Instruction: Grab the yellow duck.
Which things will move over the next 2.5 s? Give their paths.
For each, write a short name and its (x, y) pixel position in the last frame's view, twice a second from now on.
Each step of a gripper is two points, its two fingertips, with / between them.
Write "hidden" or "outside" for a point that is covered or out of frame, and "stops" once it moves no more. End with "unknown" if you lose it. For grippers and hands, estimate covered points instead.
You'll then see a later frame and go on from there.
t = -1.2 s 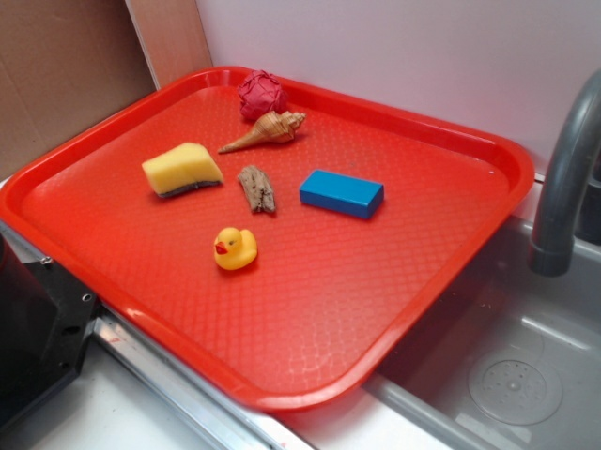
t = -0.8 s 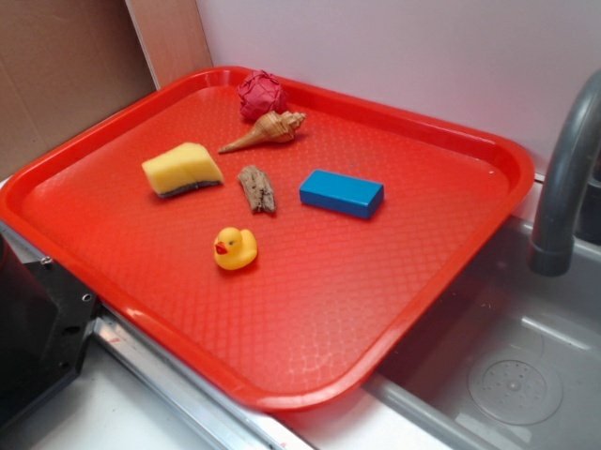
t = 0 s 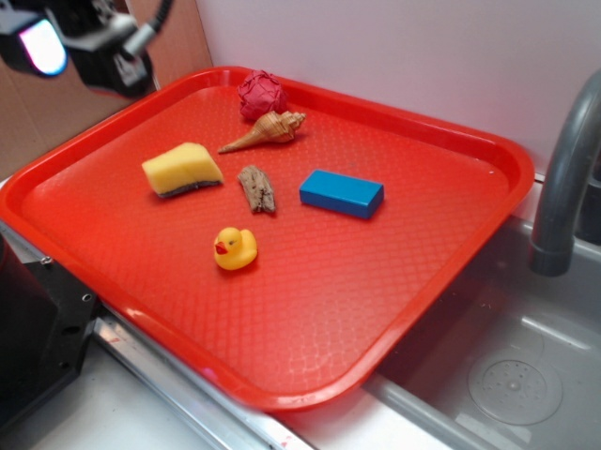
robot's right gripper: (70, 77)/(136, 88) (124, 142)/(191, 156) (172, 191)/(237, 208) (213, 235)/(272, 259) (227, 243)/(272, 262) (226, 233)/(265, 254)

